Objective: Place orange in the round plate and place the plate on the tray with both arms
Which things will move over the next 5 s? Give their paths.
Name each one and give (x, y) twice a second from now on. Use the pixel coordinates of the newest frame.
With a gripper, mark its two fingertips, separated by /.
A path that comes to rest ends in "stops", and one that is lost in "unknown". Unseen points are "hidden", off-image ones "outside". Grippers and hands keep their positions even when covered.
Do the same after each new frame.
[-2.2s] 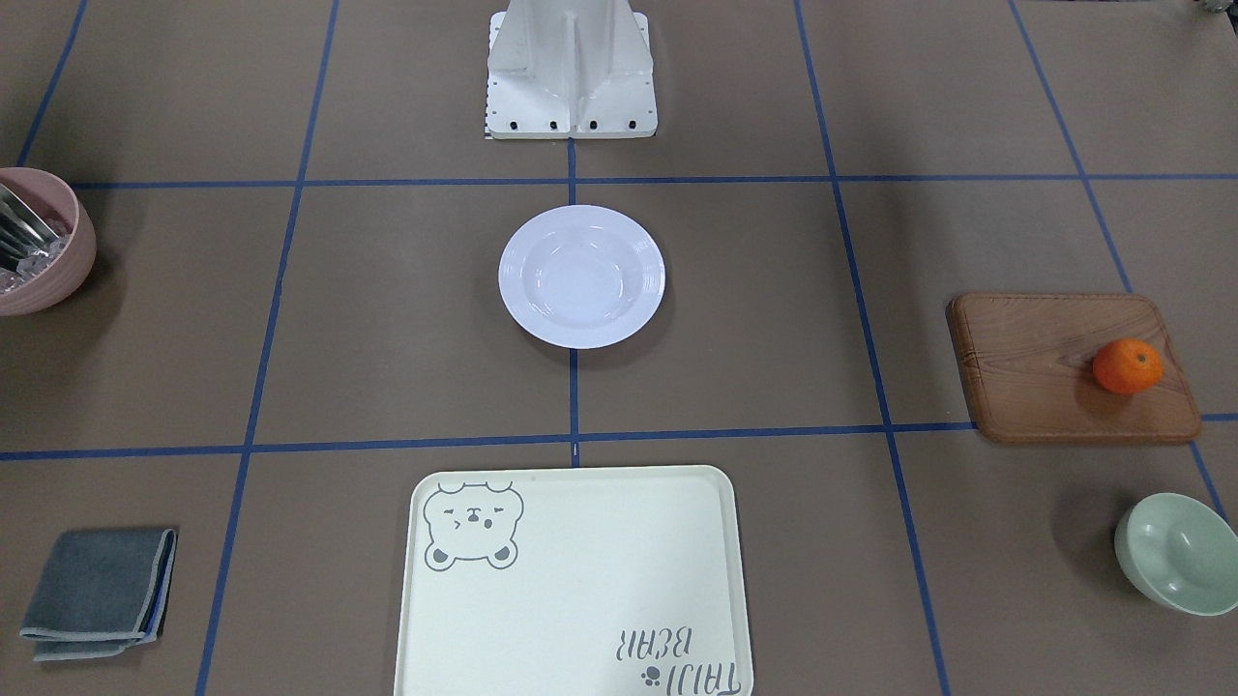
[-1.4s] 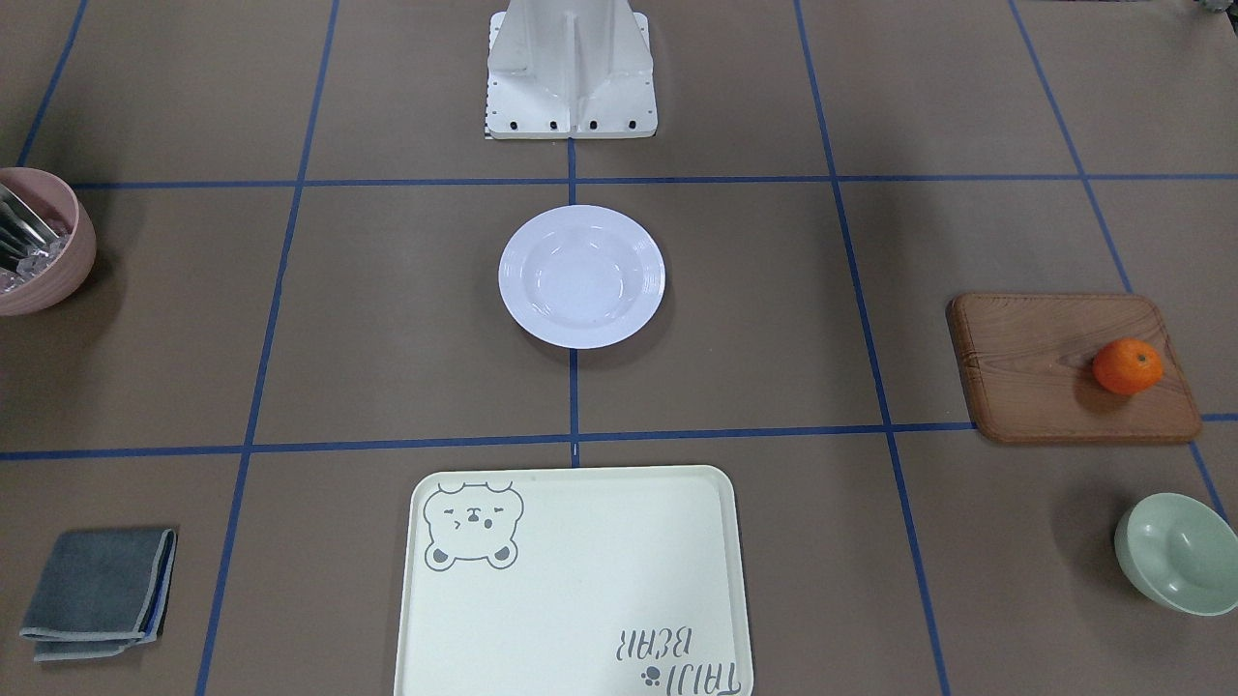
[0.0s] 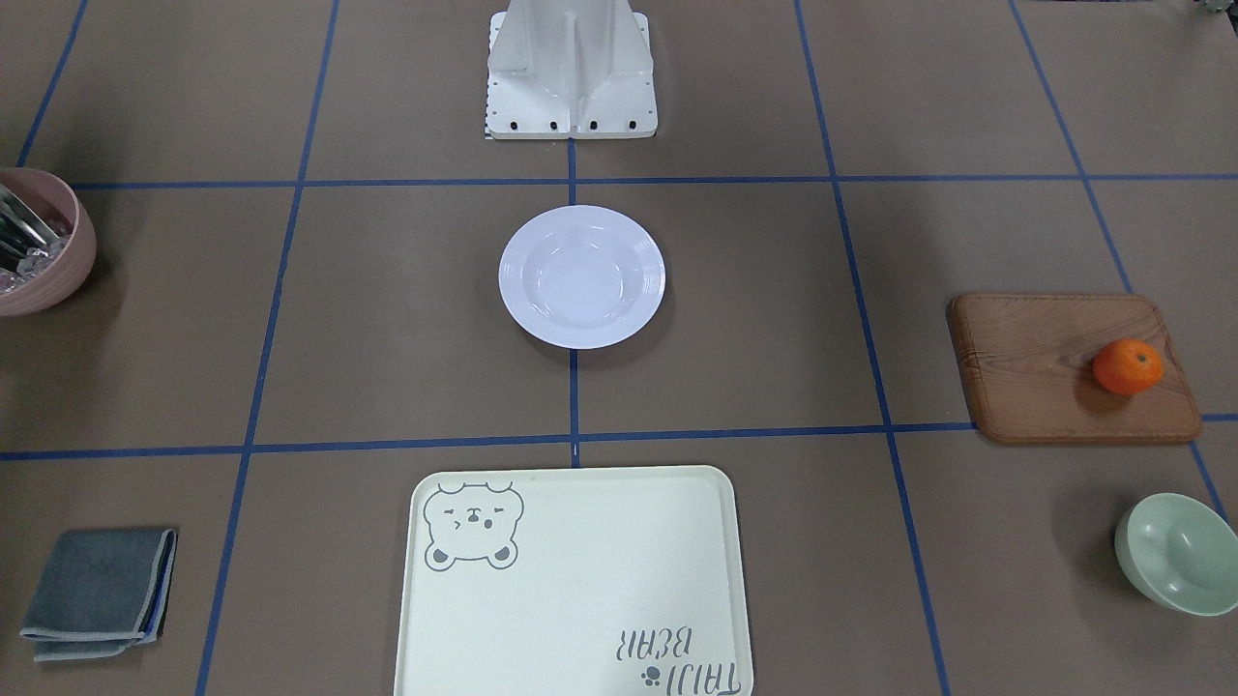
orange: (1128, 367) (1128, 367) (1128, 367) (1125, 368) (1119, 369) (1103, 368) (966, 347) (833, 326) (725, 297) (618, 268) (583, 263)
left gripper: outside outside (75, 305)/(2, 307) (78, 305)/(2, 307) (83, 305)/(3, 307) (92, 306)/(9, 308) (148, 308)/(72, 312) (208, 306)/(138, 313) (283, 289)/(225, 297) (357, 272)/(311, 281) (400, 255)/(359, 264)
right gripper: outside outside (1122, 350)/(1199, 373) (1113, 352)/(1188, 374) (1098, 357)/(1168, 374) (1072, 360)/(1138, 373) (935, 341)/(999, 350) (802, 320)/(866, 326) (696, 295)/(756, 298) (590, 269)/(647, 269) (639, 279)/(705, 284)

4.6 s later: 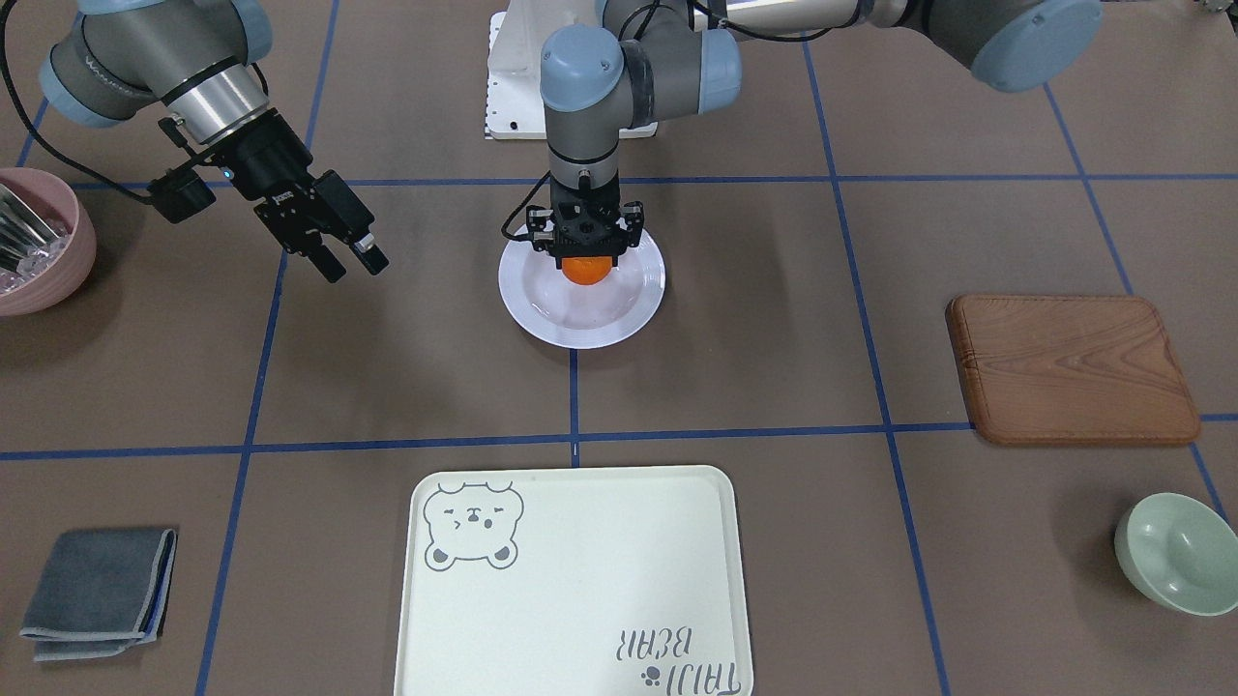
left gripper: (379, 267)/(337, 276) (409, 250)/(368, 259) (439, 233)/(399, 243) (467, 221)/(430, 230) (491, 223)/(461, 231) (516, 226)/(491, 232) (524, 229)/(501, 234) (529, 233)/(506, 237) (532, 237)/(516, 240) (535, 241)/(525, 243) (536, 242)/(528, 244)
right gripper: (559, 261)/(615, 261) (672, 286)/(742, 294) (785, 312)/(868, 326) (869, 331)/(961, 350) outside outside outside outside outside outside outside

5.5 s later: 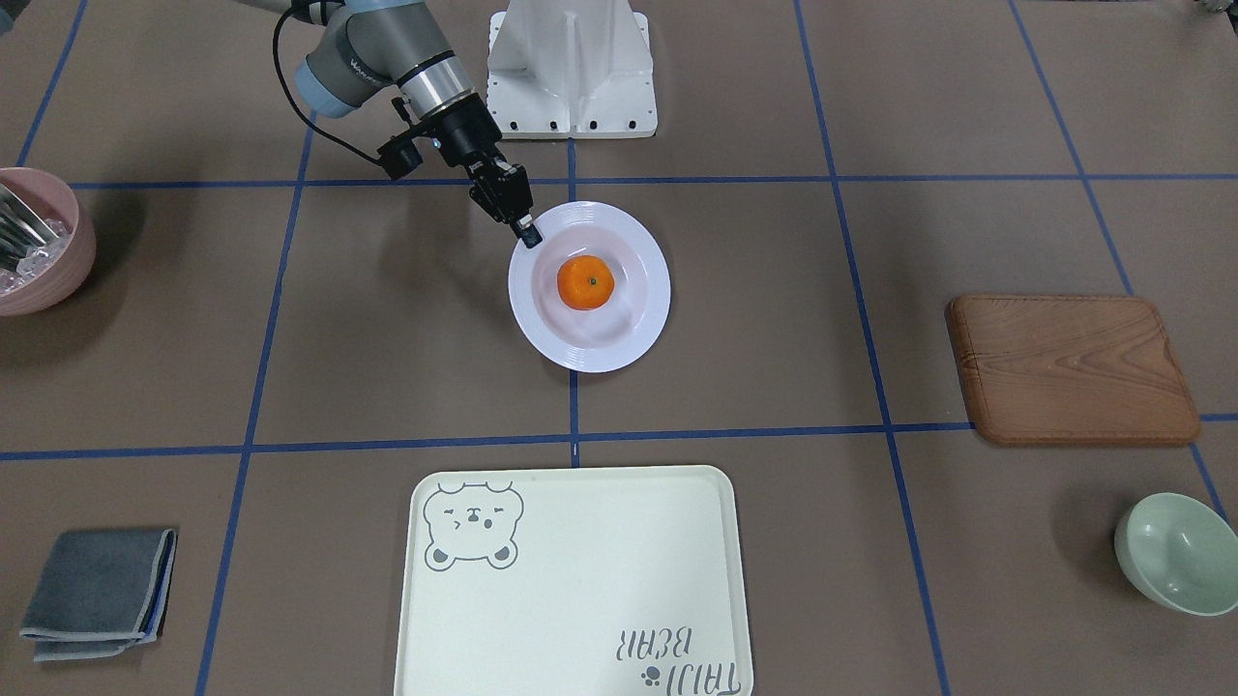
orange: (586, 282) (606, 307) (624, 337) (610, 438) (597, 538) (584, 630) (583, 626) stops
white round plate: (590, 286) (598, 295) (605, 312) (594, 409) (584, 506) (575, 595) stops
left gripper: (536, 242)/(528, 246) (539, 247)/(531, 251) (542, 259)/(534, 263) (540, 349)/(535, 349) (539, 439)/(535, 435) (534, 518)/(529, 511) (481, 473)/(449, 467) (429, 428)/(369, 423) (309, 394)/(224, 396) (126, 385)/(25, 398) outside

